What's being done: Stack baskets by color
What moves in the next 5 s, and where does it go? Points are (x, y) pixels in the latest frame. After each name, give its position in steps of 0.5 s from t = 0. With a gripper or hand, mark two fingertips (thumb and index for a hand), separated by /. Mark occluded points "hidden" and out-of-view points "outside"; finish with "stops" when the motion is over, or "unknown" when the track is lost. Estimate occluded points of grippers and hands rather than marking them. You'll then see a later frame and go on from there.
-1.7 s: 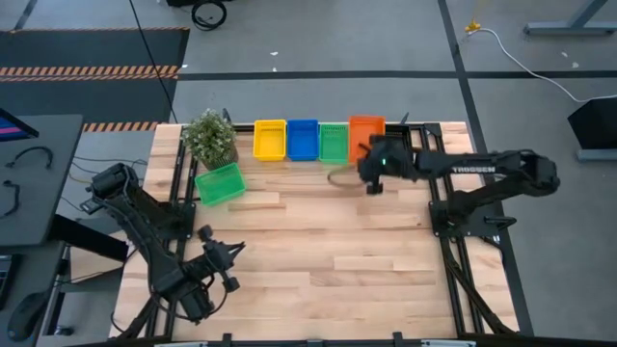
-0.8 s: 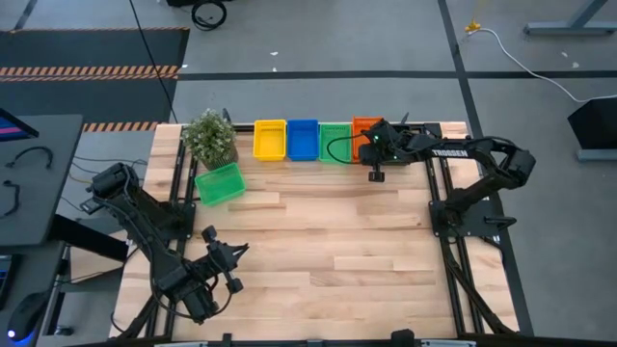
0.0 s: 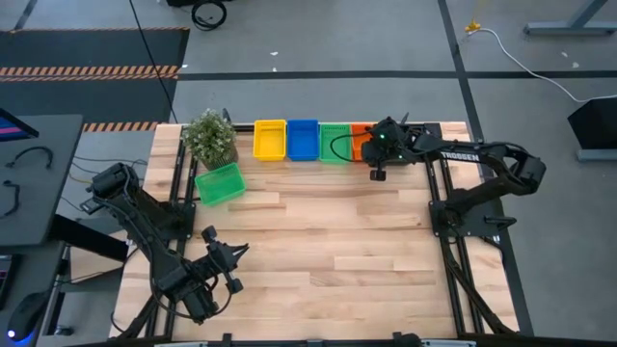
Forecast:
green plastic basket: (220, 184) (220, 184) (220, 184) (220, 184) (220, 184) (220, 184) (220, 184) (220, 184) (220, 184) (220, 184) (246, 195)
robot's left gripper: (248, 246)/(249, 247) (248, 246)/(249, 247) (248, 246)/(249, 247) (248, 246)/(249, 247) (248, 246)/(249, 247) (249, 246)/(249, 247) (249, 246)/(249, 247) (248, 235)/(248, 235) (232, 190)/(239, 199) (240, 185)/(250, 194) (246, 188)/(255, 194)
robot's right gripper: (362, 158)/(363, 151) (361, 158)/(362, 146) (361, 154)/(361, 153) (364, 160)/(364, 156) (358, 167)/(359, 160) (363, 160)/(363, 159) (364, 156)/(365, 156) (342, 190)/(342, 190) (344, 234)/(344, 233) (342, 240)/(342, 240) (341, 241)/(341, 241)

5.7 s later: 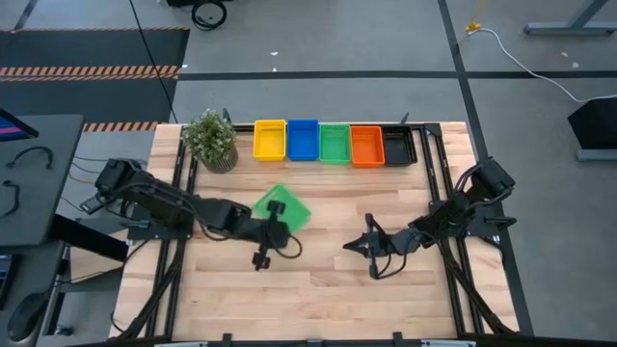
green plastic basket: (281, 210) (334, 148) (333, 136) stops
human hand: outside outside (280, 345)/(288, 321) (296, 342)/(294, 308) (308, 341)/(300, 307) (308, 342)/(299, 307) outside outside outside outside outside
robot's left gripper: (290, 233)/(289, 235) (334, 176)/(333, 177) (329, 160)/(328, 161) (326, 157)/(324, 158) (326, 155)/(323, 157) (327, 151)/(321, 154) (335, 142)/(330, 149) (327, 149)/(327, 153) (333, 165)/(333, 165) (330, 163)/(330, 163) (313, 178)/(313, 179)
robot's right gripper: (342, 246)/(342, 246) (353, 258)/(353, 258) (357, 257)/(357, 257) (357, 253)/(357, 253) stops

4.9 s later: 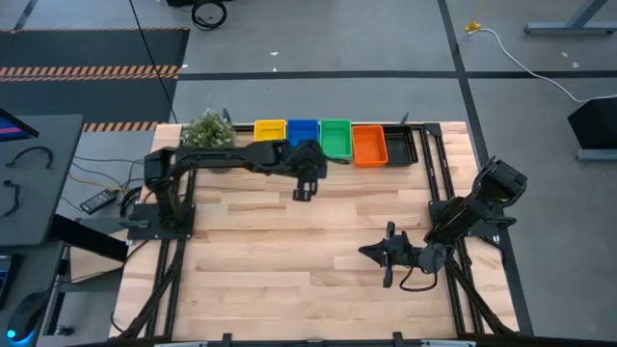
robot's left gripper: (320, 173)/(320, 173) (293, 180)/(293, 180) (259, 176)/(259, 177) (248, 184)/(248, 185) (249, 189)/(249, 189) (248, 191)/(248, 192) (236, 191)/(236, 191) (241, 196)/(241, 196) (241, 197)/(241, 198) stops
robot's right gripper: (358, 249)/(358, 249) (361, 225)/(361, 225) (363, 197)/(363, 197) (366, 196)/(366, 195) (374, 208)/(374, 208) (380, 205)/(380, 205) (380, 206)/(380, 206) (380, 206)/(380, 206) (386, 194)/(386, 194) (386, 207)/(386, 207) (386, 204)/(386, 203)

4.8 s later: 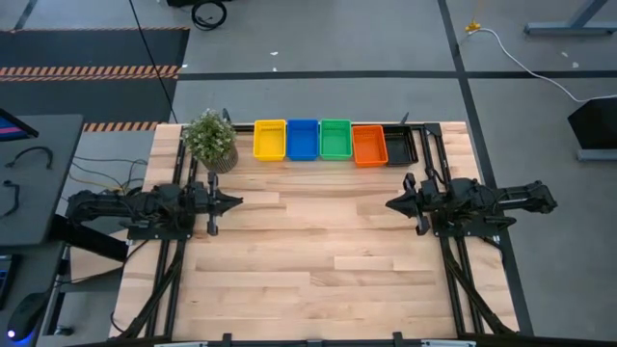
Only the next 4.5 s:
robot's left gripper: (243, 201)/(243, 202) (242, 205)/(242, 206) (238, 214)/(238, 214) stops

